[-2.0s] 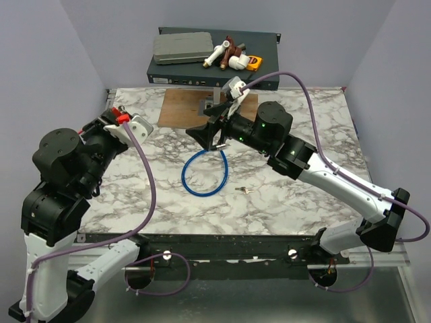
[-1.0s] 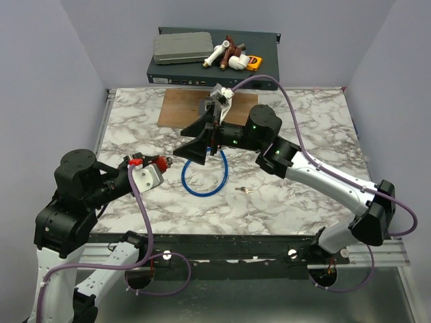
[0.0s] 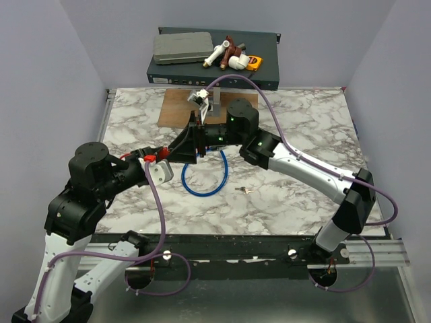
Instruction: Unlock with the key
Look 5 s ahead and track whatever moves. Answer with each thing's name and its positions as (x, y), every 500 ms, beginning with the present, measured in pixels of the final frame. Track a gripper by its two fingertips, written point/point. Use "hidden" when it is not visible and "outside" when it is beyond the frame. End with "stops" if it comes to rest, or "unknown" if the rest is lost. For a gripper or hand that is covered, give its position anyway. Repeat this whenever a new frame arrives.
red cable padlock: (148, 155) (155, 163) (162, 170) (170, 161) (171, 162) (171, 165) (171, 170) (167, 176) (165, 181) (164, 185) (163, 188)
robot's left gripper: (165, 149)/(169, 159) (166, 151)/(171, 162) (157, 148)/(171, 178) (123, 84)/(153, 108) (126, 138)/(147, 148) (164, 152)/(177, 176) (181, 164)/(186, 186) (184, 170)/(187, 182) (184, 179)/(185, 184) (180, 188)/(181, 194) (178, 190)/(179, 195)
robot's right gripper: (165, 159)/(168, 149) (164, 156)/(165, 153) (175, 165)/(176, 162) (184, 157)/(184, 153) (185, 158)/(186, 154) (186, 159)/(186, 155) (186, 165)/(186, 162) (180, 174)/(180, 170) (178, 179)/(177, 169) (193, 175)/(193, 161) (191, 184)/(190, 178)

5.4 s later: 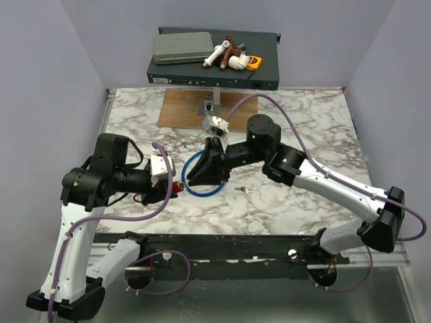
red cable padlock: (162, 191) (162, 190) (162, 190) (160, 190) (158, 185) (162, 166) (156, 167) (162, 161) (172, 171) (176, 183) (177, 186)
robot's left gripper: (178, 189)/(178, 195) (178, 189)/(179, 194) (178, 189)/(179, 194) (177, 190)/(178, 195) (171, 186)/(172, 191) (169, 163)/(171, 169) (171, 154)/(172, 159) (178, 146)/(180, 151) (188, 173)/(189, 180) (191, 182)/(192, 187) (192, 186)/(193, 191)
robot's right gripper: (188, 183)/(187, 178) (186, 183)/(185, 178) (183, 182)/(182, 181) (181, 184)/(181, 184) (176, 182)/(176, 182) (176, 162)/(176, 162) (175, 161)/(175, 161) (179, 157)/(186, 152) (200, 165)/(204, 141) (201, 186)/(196, 159) (193, 188)/(189, 167)

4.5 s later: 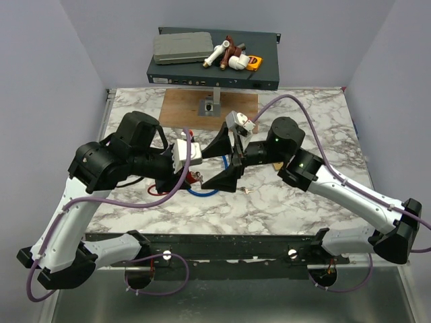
red cable padlock: (176, 182) (177, 186) (175, 187) (172, 186) (172, 187) (170, 188) (170, 186) (167, 175) (164, 168) (162, 166) (162, 165)
robot's left gripper: (191, 181)/(191, 187) (192, 186)/(193, 192) (191, 186)/(192, 192) (179, 171)/(182, 197) (169, 169)/(174, 186) (172, 184)/(172, 185) (168, 178)/(171, 193) (151, 158)/(166, 192) (159, 155)/(171, 179) (161, 158)/(172, 182) (166, 167)/(173, 185)
robot's right gripper: (201, 185)/(197, 159) (193, 188)/(189, 167) (190, 182)/(190, 181) (191, 182)/(191, 179) (187, 184)/(187, 181) (186, 182)/(186, 179) (187, 181)/(187, 178) (184, 171)/(184, 169) (181, 166)/(182, 164) (180, 164)/(181, 162) (180, 163)/(180, 161)

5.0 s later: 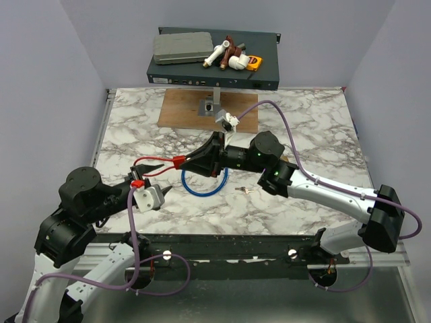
red cable padlock: (162, 165) (161, 163) (159, 162) (158, 163) (158, 163) (156, 166) (156, 166) (162, 167) (167, 164) (172, 168) (153, 178)
robot's left gripper: (166, 166)/(173, 185) (168, 161)/(170, 165) (168, 166)/(169, 167) (168, 166)/(168, 167) (168, 168)/(168, 169) (166, 170)/(167, 171) (162, 170)/(163, 171) (154, 166)/(155, 168) (152, 163)/(159, 199) (140, 162)/(155, 197) (133, 159)/(154, 182)
robot's right gripper: (180, 163)/(180, 161) (179, 162)/(180, 159) (176, 165)/(177, 162) (174, 171)/(174, 166) (173, 172)/(172, 166) (171, 171)/(171, 168) (173, 179)/(173, 176) (183, 188)/(183, 186) (192, 154)/(193, 152) (197, 168)/(198, 166) (172, 182)/(173, 181)

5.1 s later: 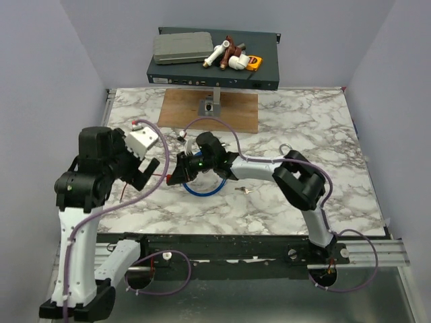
small silver keys: (244, 190) (244, 190) (244, 190) (244, 190) (244, 190) hidden (243, 190) (240, 189) (230, 183) (218, 177) (212, 176)
robot's left gripper: (128, 152)/(151, 172) (133, 153)/(155, 168) (139, 162)/(160, 177) (142, 164)/(162, 178) (144, 164)/(164, 177) (147, 166)/(166, 179) (149, 168)/(168, 181) (164, 172)/(179, 190) (194, 167)/(202, 183) (209, 169)/(208, 181) (210, 174)/(206, 183)
robot's right gripper: (169, 183)/(170, 182) (161, 181)/(166, 178) (169, 167)/(185, 161) (214, 157)/(232, 156) (240, 185)/(256, 183) (239, 190)/(252, 186) (242, 190)/(245, 188) (241, 190)/(241, 190) (234, 185)/(234, 185) (220, 175)/(220, 175) (214, 179)/(214, 179)

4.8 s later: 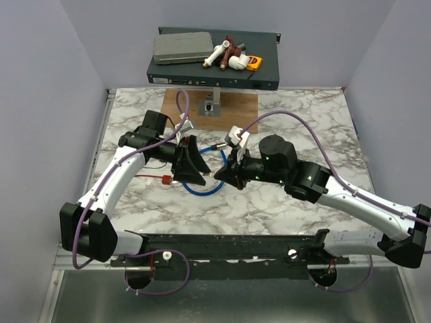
small silver keys: (213, 175) (210, 177) (208, 179) (207, 180) (205, 187) (202, 198) (202, 194) (200, 193) (204, 191) (208, 189) (211, 187)
robot's left gripper: (211, 171)/(207, 182) (209, 177)/(206, 184) (208, 179)/(207, 182) (206, 182)/(206, 182) (205, 184)/(204, 185) (199, 195)/(198, 196) (200, 190)/(200, 191) (200, 190)/(200, 191) (200, 190)/(200, 191) (200, 185)/(199, 193) (197, 157)/(204, 176)
robot's right gripper: (215, 175)/(215, 175) (213, 177)/(213, 177) (210, 179)/(210, 179) (210, 180)/(211, 178) (204, 173)/(209, 162) (202, 188)/(205, 175) (200, 190)/(201, 184) (200, 189)/(200, 186) (199, 186)/(199, 186) (201, 189)/(201, 189) (222, 185)/(222, 185)

